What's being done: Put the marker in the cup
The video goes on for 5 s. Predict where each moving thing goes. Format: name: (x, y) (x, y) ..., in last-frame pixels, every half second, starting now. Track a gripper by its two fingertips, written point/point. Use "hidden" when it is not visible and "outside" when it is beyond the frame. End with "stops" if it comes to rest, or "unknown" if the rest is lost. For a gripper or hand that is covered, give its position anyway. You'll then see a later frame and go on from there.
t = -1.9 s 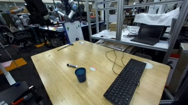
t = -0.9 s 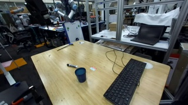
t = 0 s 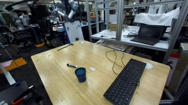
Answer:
gripper: (51, 40)/(53, 36) (59, 46)/(63, 41) (64, 53)/(69, 50) (66, 57)/(71, 53) (65, 57)/(69, 53) (67, 58)/(71, 53) (67, 63)/(73, 57) (66, 65)/(73, 59) (65, 68)/(72, 62) (67, 67)/(71, 64) (69, 65)/(70, 64)

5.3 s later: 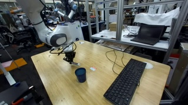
black and white marker: (74, 63) (78, 56) (79, 57) (76, 59) (74, 62) (74, 64) (76, 67) (78, 72) stops
gripper: (71, 63)/(72, 62) (74, 55)/(76, 54) (75, 55)/(77, 54) (73, 57)/(75, 56) (69, 57)/(71, 57) (71, 59)/(73, 57) (70, 61)/(72, 60) (68, 63)/(75, 60) (66, 64)/(77, 58) (61, 66)/(72, 61) (66, 66)/(76, 61)

